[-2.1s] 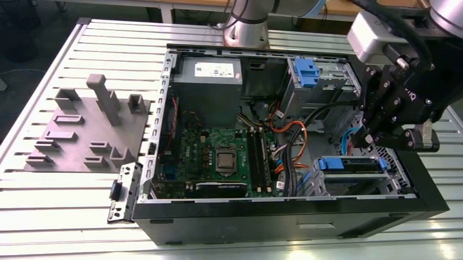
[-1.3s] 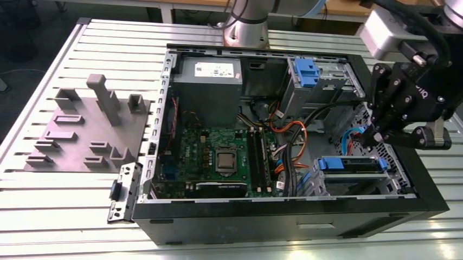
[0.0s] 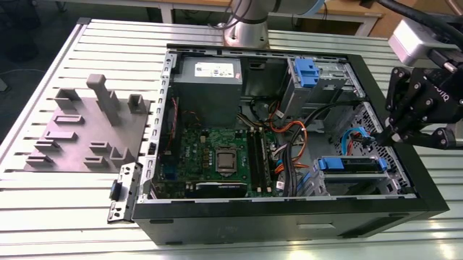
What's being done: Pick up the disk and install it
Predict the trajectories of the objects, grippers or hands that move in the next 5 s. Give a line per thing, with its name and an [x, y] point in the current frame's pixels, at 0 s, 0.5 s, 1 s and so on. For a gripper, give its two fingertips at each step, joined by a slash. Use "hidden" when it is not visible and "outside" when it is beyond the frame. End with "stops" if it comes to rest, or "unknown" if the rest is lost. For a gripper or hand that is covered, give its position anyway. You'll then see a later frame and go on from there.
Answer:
gripper: [384, 142]/[384, 142] [380, 138]/[380, 139] [378, 136]/[378, 136] [378, 134]/[378, 135] [378, 133]/[378, 133] [376, 131]/[376, 131] [374, 130]/[374, 130] stops

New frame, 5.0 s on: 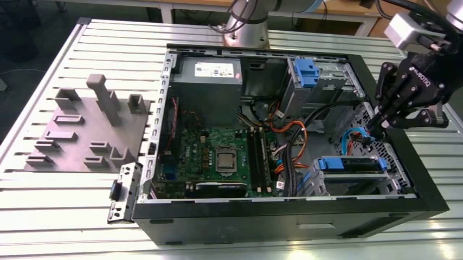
gripper: [372, 128]/[374, 132] [374, 129]/[376, 132] [374, 128]/[378, 135] [374, 127]/[380, 137] [374, 128]/[380, 138] [374, 130]/[380, 141] [373, 131]/[379, 141] [375, 135]/[377, 138] [375, 135]/[377, 138] [373, 135]/[375, 138] [371, 137]/[372, 140]

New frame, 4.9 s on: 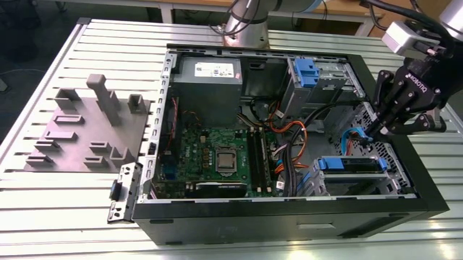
gripper: [371, 136]/[373, 139] [370, 140]/[372, 144] [370, 141]/[372, 144] [371, 142]/[373, 145] [372, 144]/[374, 147] [372, 145]/[374, 148] [372, 145]/[374, 148] [372, 146]/[374, 149] [373, 147]/[375, 150] stops

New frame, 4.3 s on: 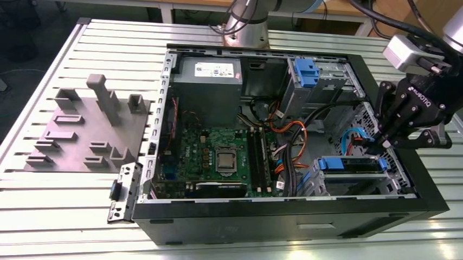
gripper: [373, 148]/[375, 151] [372, 150]/[374, 153] [373, 151]/[374, 154] [371, 153]/[373, 156] [370, 153]/[371, 157] [369, 154]/[371, 157] [368, 155]/[370, 158] stops

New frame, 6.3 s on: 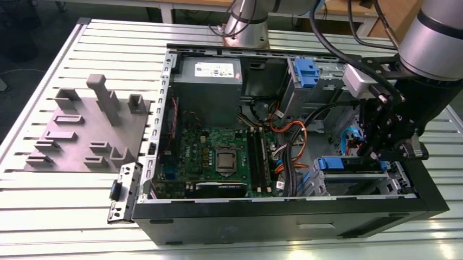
gripper: [365, 157]/[367, 161] [366, 154]/[370, 161] [367, 151]/[371, 158] [367, 152]/[371, 158] [369, 154]/[369, 155] [369, 154]/[369, 155] [369, 154]/[369, 155] [369, 154]/[369, 154] [371, 152]/[371, 152] [373, 149]/[373, 150] [374, 148]/[374, 149]

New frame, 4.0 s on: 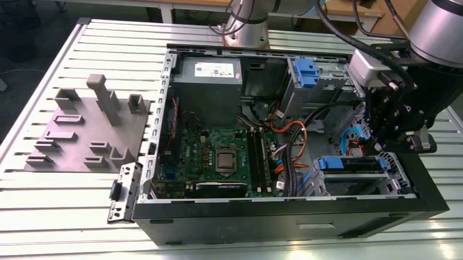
gripper: [371, 152]/[371, 152] [373, 149]/[373, 150] [374, 148]/[374, 149] [374, 148]/[374, 149] [374, 148]/[374, 149] [374, 148]/[375, 148] [376, 146]/[376, 146] [377, 143]/[377, 144] [374, 141]/[374, 141] [372, 139]/[372, 139] [371, 139]/[371, 139]

